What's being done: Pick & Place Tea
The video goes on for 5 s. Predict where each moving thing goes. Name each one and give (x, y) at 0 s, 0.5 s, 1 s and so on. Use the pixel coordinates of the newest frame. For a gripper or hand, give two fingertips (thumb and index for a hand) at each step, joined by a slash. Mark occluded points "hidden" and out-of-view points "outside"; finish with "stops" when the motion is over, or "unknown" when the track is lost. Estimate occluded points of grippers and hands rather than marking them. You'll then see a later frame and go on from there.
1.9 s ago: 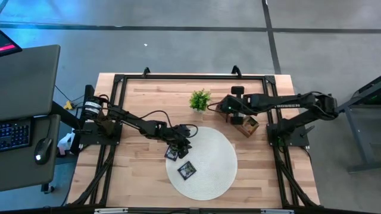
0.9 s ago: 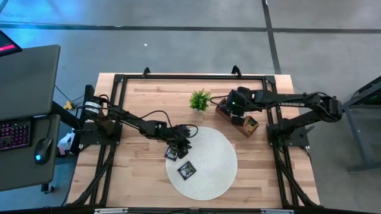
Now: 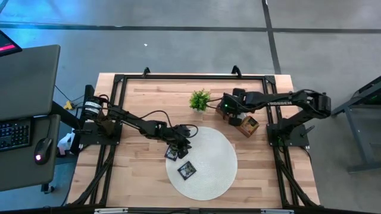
robot's left gripper: (190, 144)/(192, 148) (190, 144)/(191, 148) (190, 144)/(192, 148) (190, 144)/(192, 148) (190, 144)/(192, 148) (191, 149)/(191, 153) (188, 163)/(188, 165) (168, 144)/(168, 145) stops
robot's right gripper: (231, 108)/(231, 108) (231, 104)/(231, 104) (234, 110)/(234, 110) (231, 109)/(232, 106) (221, 111)/(222, 107) (216, 129)/(216, 128) (200, 152)/(200, 151) (191, 161)/(191, 159) (190, 168)/(191, 163) (191, 164)/(191, 164) (191, 164)/(191, 163)

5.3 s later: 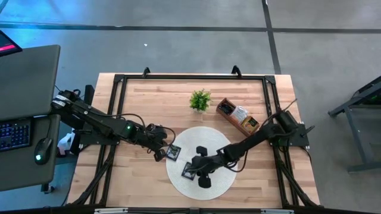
dark green tea packet: (190, 171) (188, 172) (188, 170) hidden hidden hidden hidden (227, 109) stops
robot's right gripper: (191, 173)/(190, 170) (191, 173)/(192, 165) (192, 168)/(192, 167) (211, 124)/(211, 124) (230, 102)/(230, 102) (233, 101)/(233, 101) (230, 104)/(231, 102) (226, 108)/(227, 103) (193, 136)/(193, 131) (184, 147)/(184, 139) (184, 145)/(185, 139)

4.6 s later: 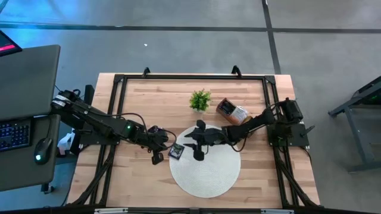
robot's right gripper: (183, 145)/(184, 138) (184, 146)/(185, 140) (179, 150)/(180, 146) (179, 150)/(180, 145) (181, 148)/(182, 143) (184, 143)/(184, 143) (212, 112)/(212, 112) (231, 106)/(231, 106) (228, 107)/(229, 105) (218, 110)/(221, 104) (219, 112)/(219, 112)

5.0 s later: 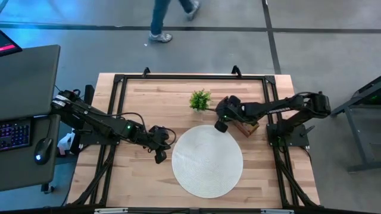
robot's right gripper: (219, 112)/(219, 112) (224, 103)/(224, 103) (229, 96)/(229, 96) (228, 104)/(228, 104) (223, 109)/(226, 105) (226, 106)/(229, 102) (230, 102)/(230, 102) (229, 100)/(229, 100) (232, 98)/(232, 98) (235, 97)/(238, 93) (238, 93)/(241, 90)

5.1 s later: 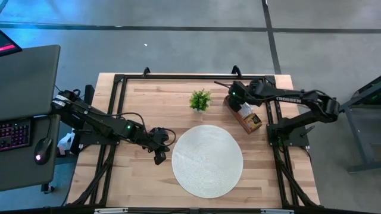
robot's left gripper: (169, 150)/(170, 150) (169, 151)/(169, 151) (169, 150)/(170, 151) (170, 150)/(170, 150) (167, 129)/(167, 129) (144, 112)/(144, 112) (150, 120)/(150, 120) (145, 115)/(145, 115) (149, 121)/(149, 121) stops
robot's right gripper: (239, 95)/(242, 92) (239, 94)/(240, 94) (236, 96)/(236, 96) (231, 94)/(233, 92) (236, 94)/(238, 89) (241, 113)/(241, 109) (246, 113)/(246, 108) (246, 113)/(246, 108) (241, 115)/(241, 110) (242, 113)/(242, 109) (240, 118)/(240, 113)

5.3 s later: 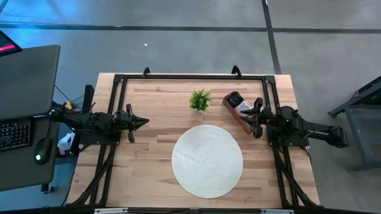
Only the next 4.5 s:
human hand: outside outside outside outside outside outside (4, 198)/(7, 185) (21, 165)/(30, 152) (32, 153)/(38, 141) (33, 153)/(39, 141)

